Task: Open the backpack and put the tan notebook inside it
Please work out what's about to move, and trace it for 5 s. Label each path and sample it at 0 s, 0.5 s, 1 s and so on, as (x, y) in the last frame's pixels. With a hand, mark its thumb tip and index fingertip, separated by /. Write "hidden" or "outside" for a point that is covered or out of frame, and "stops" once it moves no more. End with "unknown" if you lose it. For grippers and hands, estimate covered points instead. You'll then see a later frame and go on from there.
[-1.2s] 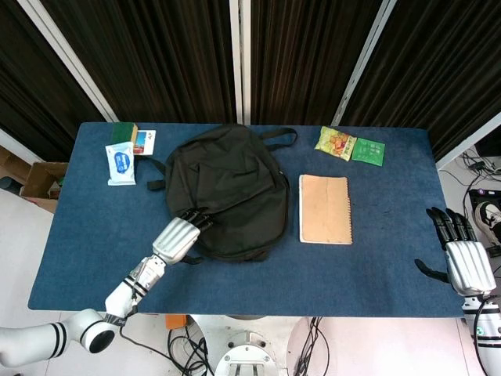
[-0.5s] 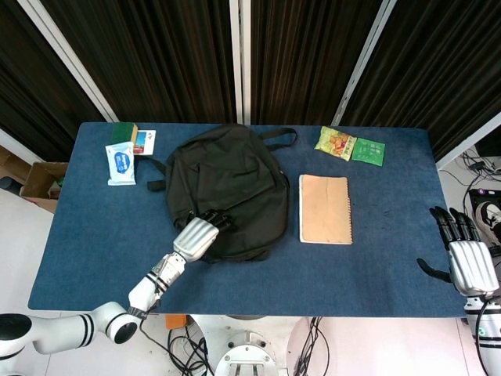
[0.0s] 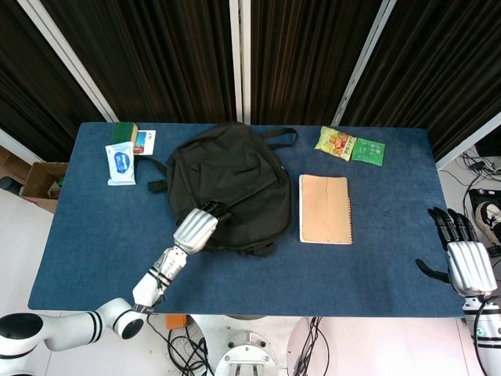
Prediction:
black backpack: (229, 189) (229, 190) (229, 191) (222, 203) (219, 210) (220, 211) (220, 211) (220, 210) (219, 210) stops
tan spiral notebook: (325, 209) (325, 209) (325, 209) (325, 209) (325, 209) (325, 209) (320, 208) (314, 208) (309, 206) (303, 200) (294, 193)
left robot hand: (222, 238)/(231, 216) (227, 241)/(233, 220) (226, 230)/(228, 216) (200, 226)/(201, 214) (189, 197)/(189, 185) (188, 178)/(188, 167) (185, 178)/(184, 167) (183, 179)/(182, 167) stops
right robot hand: (416, 261)/(429, 210) (417, 261)/(429, 210) (417, 262)/(430, 211) (411, 261)/(421, 210) (397, 252)/(394, 203) (377, 238)/(361, 195) (349, 231)/(330, 196) (335, 232)/(313, 199) (327, 229)/(305, 198) (313, 218)/(296, 193) (300, 210)/(285, 188)

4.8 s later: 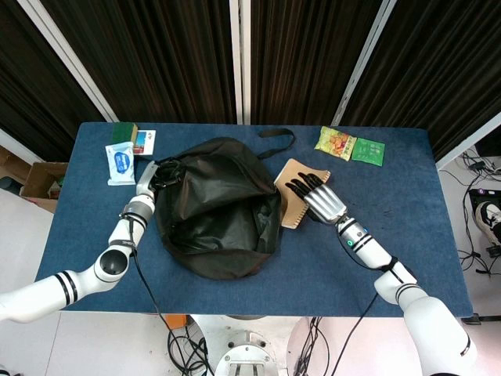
tan spiral notebook: (296, 193) (292, 193) (298, 197) (321, 213) (283, 248) (236, 236) (228, 215) (229, 209) (229, 210) (230, 210) hidden
left robot hand: (181, 178)/(181, 166) (176, 178)/(176, 166) (179, 179)/(179, 167) (188, 179)/(187, 167) (191, 170)/(189, 159) (190, 172)/(189, 161) (185, 175)/(183, 164) (181, 179)/(180, 167) (181, 186)/(181, 172) (189, 218)/(194, 194) (182, 247)/(182, 204)
right robot hand: (302, 209)/(286, 184) (296, 211)/(285, 194) (302, 213)/(294, 200) (331, 233)/(323, 222) (312, 266)/(302, 261) (257, 247)/(247, 241) (239, 223)/(231, 216) (235, 219)/(225, 207) (257, 228)/(239, 202) (358, 240)/(345, 201) (418, 230)/(422, 179)

